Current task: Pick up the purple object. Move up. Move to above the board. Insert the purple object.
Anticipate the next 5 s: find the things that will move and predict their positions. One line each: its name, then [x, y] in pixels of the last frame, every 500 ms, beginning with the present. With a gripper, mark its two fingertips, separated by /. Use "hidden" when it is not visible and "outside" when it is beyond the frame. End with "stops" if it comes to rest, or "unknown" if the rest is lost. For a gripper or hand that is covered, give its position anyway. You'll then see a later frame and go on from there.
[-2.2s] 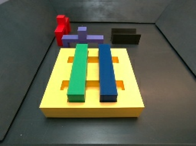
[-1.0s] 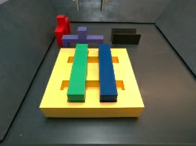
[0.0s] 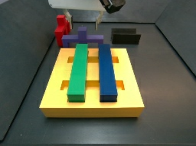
purple three-legged block: [82, 39] [82, 39] [82, 39] [82, 39] [82, 39] [81, 39] [80, 39] [79, 38] [79, 34] [77, 16] [76, 3]
robot gripper: [72, 29]/[96, 30] [70, 33]/[94, 34] [69, 34]/[92, 35] [68, 34]/[92, 36] [69, 34]/[92, 35] [73, 33]/[89, 34] [75, 33]/[86, 34] [73, 32]/[84, 33] [73, 32]/[84, 33] outside outside

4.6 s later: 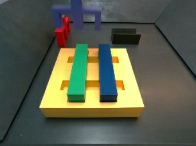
purple three-legged block: [77, 13] [75, 1] [83, 2] [91, 4] [94, 21] [92, 47] [91, 61] [91, 64] [92, 68] [92, 71] [92, 73]
robot gripper: outside outside outside outside outside [80, 35]/[102, 35] [79, 50]/[100, 49] [80, 55]/[100, 54] [82, 59]/[101, 59] [82, 63]/[101, 62] [83, 66]/[101, 65]

